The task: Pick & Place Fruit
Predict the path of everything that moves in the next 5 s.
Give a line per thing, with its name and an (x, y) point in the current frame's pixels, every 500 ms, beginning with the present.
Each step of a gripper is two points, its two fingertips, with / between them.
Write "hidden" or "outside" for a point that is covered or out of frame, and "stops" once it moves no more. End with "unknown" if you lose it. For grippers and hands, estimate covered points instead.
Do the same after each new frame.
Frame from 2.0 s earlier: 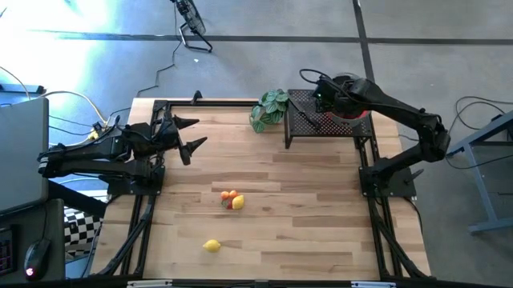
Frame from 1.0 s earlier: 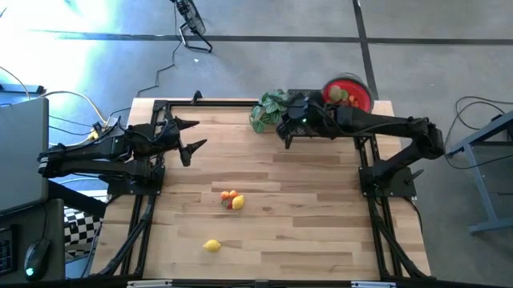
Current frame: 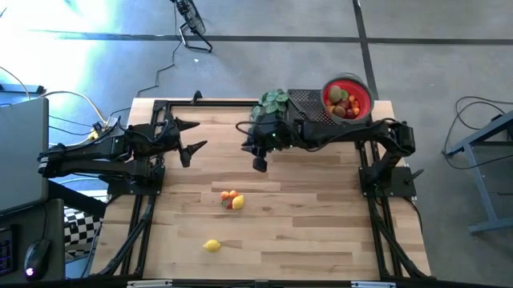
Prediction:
robot's left gripper: (200, 124)/(207, 140) (205, 129)/(211, 145) (206, 129)/(213, 145) (213, 142)/(217, 157) (217, 167)/(219, 180) (209, 183)/(210, 196) stops
robot's right gripper: (242, 147)/(242, 145) (240, 159)/(239, 156) (238, 160)/(237, 158) (241, 182)/(241, 179) (243, 196)/(243, 193) (240, 198)/(238, 192) (237, 210)/(234, 196) (237, 213)/(234, 199) (244, 210)/(241, 196) stops

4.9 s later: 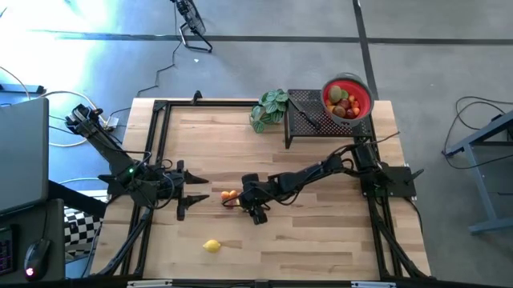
yellow lemon: (238, 202) (239, 201) (245, 188) (267, 155) (292, 115) hidden hidden hidden hidden hidden hidden
robot's right gripper: (242, 211)/(239, 200) (241, 209)/(239, 199) (246, 197)/(244, 185) (261, 162)/(264, 150) (292, 114)/(301, 105) (323, 93)/(335, 88) (339, 93)/(351, 90) (347, 100)/(359, 98) (345, 101)/(359, 97) (344, 102)/(355, 96) (321, 110)/(326, 106)

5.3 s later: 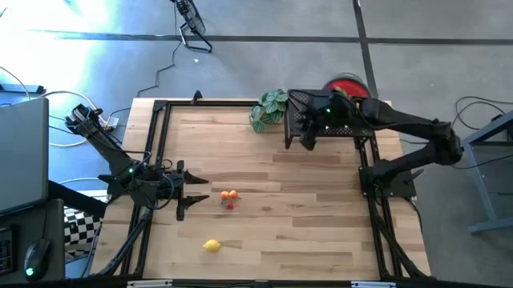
robot's right gripper: (294, 127)/(296, 122) (273, 146)/(273, 141) (252, 174)/(253, 169) (241, 195)/(241, 190) (239, 201)/(239, 194) (237, 203)/(238, 192) (238, 202)/(239, 192) (238, 201)/(239, 191) (236, 203)/(237, 192) (239, 201)/(240, 192) (240, 199)/(240, 194)

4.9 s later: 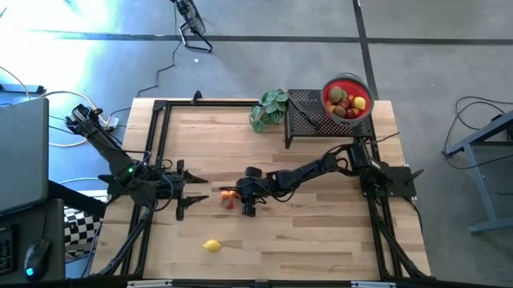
small orange peach: (233, 194) (233, 194) (233, 192) (232, 192) (232, 192) (231, 191) (231, 191) (233, 187) (240, 175) (246, 164) (261, 145)
robot's right gripper: (239, 199)/(240, 194) (240, 198)/(240, 193) (237, 199)/(238, 195) (237, 198)/(238, 194) (236, 198)/(237, 194) (237, 195)/(237, 195) (236, 195)/(236, 195) (235, 192)/(235, 192) (240, 181)/(240, 181) (249, 169)/(249, 169) (265, 151)/(265, 151)

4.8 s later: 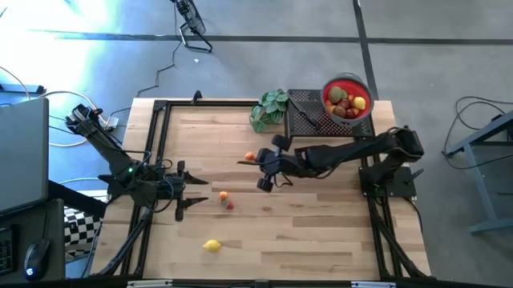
small orange peach: (250, 157) (277, 128) hidden hidden hidden hidden hidden hidden (345, 94) stops
robot's right gripper: (256, 160)/(256, 160) (282, 135)/(282, 134) (315, 110)/(316, 110) (332, 100)/(332, 100) (347, 97)/(347, 97) (347, 99)/(350, 98) (342, 99)/(348, 95) (316, 113)/(318, 111) (289, 135)/(290, 133) (279, 160)/(279, 159) (273, 179)/(273, 179)

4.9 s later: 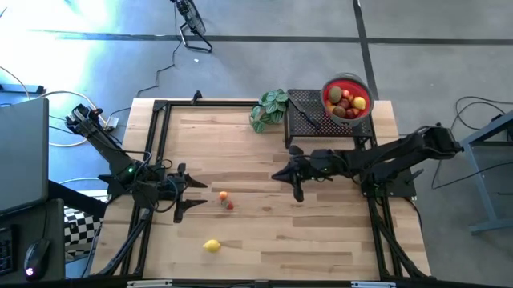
robot's left gripper: (208, 187)/(208, 201) (211, 184)/(213, 196) (218, 184)/(224, 192) (217, 180)/(223, 187) (214, 175)/(222, 180) (220, 185)/(228, 190) (218, 189)/(226, 194) stops

